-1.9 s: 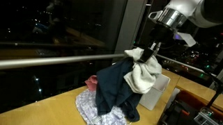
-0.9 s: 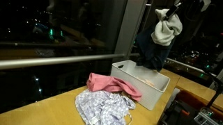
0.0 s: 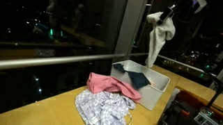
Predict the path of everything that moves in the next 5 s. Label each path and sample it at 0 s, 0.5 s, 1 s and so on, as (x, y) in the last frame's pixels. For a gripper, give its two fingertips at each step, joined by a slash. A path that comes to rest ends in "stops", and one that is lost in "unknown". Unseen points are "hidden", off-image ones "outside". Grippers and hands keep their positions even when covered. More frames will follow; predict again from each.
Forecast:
white towel: (160, 35) (159, 40) (140, 69) (143, 78) (143, 78) (143, 78) (143, 78) (143, 78) (143, 78) hidden hidden
gripper: (158, 25)/(158, 25) (157, 30)/(157, 30) (157, 35)/(156, 35) (155, 36)/(154, 37) (139, 54)/(138, 59) (123, 73)/(122, 83) (117, 80)/(115, 91) (113, 82)/(111, 94) (111, 76)/(109, 87) (112, 81)/(110, 91) (111, 84)/(109, 95)

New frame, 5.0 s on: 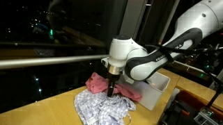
pink cloth: (112, 87) (111, 93) (111, 98) (113, 100) (114, 101) (113, 99) (114, 85) (129, 54) (143, 26) (153, 15) (158, 10)
lilac checkered apron: (103, 109) (100, 111) (98, 113) (98, 114) (98, 113) (98, 112) (103, 106) (114, 86) (125, 67) (135, 55) (141, 46)
red plush radish with green leaves: hidden hidden (97, 86) (97, 86) (98, 86) (98, 86) hidden hidden (102, 83) (103, 83) (104, 84)
gripper: (111, 84)/(109, 95) (107, 89)/(105, 101) (106, 97)/(104, 110) (108, 99)/(106, 111) (109, 103)/(108, 107) (109, 102)/(108, 103) (115, 81)/(115, 82) (131, 49)/(130, 50) (150, 21)/(149, 21) (160, 10)/(159, 10) (163, 4)/(163, 4)

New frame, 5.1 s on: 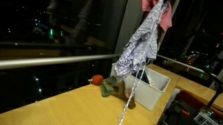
pink cloth: (159, 8) (167, 6) (172, 2) (183, 1) (188, 1) (179, 1) (171, 4) (166, 15) (162, 27) (157, 40) (151, 57)
lilac checkered apron: (142, 44) (154, 38) (156, 34) (162, 28) (164, 24) (152, 29) (144, 35) (145, 44) (147, 52) (146, 60) (142, 68)
gripper: (164, 3)/(164, 3) outside outside outside outside outside outside outside (165, 15)/(165, 15) (163, 31)/(163, 31) (155, 38)/(154, 38)

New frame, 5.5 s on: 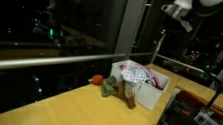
brown plush animal: (123, 93) (123, 93) (123, 93) (123, 93) (123, 93) (123, 93) (123, 93) (123, 93) (123, 92) (118, 88) (125, 77)
gripper: (153, 44)/(152, 46) (156, 39)/(154, 43) (146, 44)/(146, 49) (137, 62)/(139, 72) (130, 67)/(134, 78) (125, 77)/(129, 89) (123, 85)/(128, 97) (126, 87)/(130, 98) (126, 91)/(128, 96) (123, 91)/(123, 92) (124, 75)/(124, 76)

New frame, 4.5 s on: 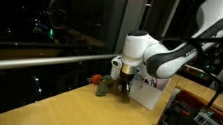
brown plush animal: (118, 88) (125, 77) (137, 60) (149, 50) (148, 58) (145, 66) (145, 68) (149, 71) (152, 75) stops
gripper: (122, 91)/(123, 92) (125, 73)/(125, 74) (141, 45)/(141, 45) (154, 39)/(154, 39) (151, 50)/(151, 50) (143, 67)/(143, 68) (141, 69)/(141, 73) (140, 59)/(139, 65) (138, 45)/(137, 51) (128, 46)/(127, 53) (115, 48)/(114, 55)

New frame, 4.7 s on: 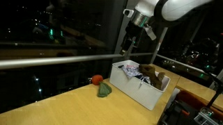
red plush radish with green leaves: (101, 86) (101, 86) (101, 86) (101, 86) (101, 86) (101, 86) (101, 86) (101, 86) (99, 85) (95, 76) (100, 62)
gripper: (122, 47)/(121, 54) (111, 49)/(110, 56) (103, 57)/(101, 64) (104, 62)/(101, 70) (103, 65)/(100, 72) (102, 70)/(99, 76) (102, 74)/(98, 80) (101, 78)/(97, 84) (98, 79)/(96, 81) (96, 71)/(95, 72) (101, 56)/(100, 57)

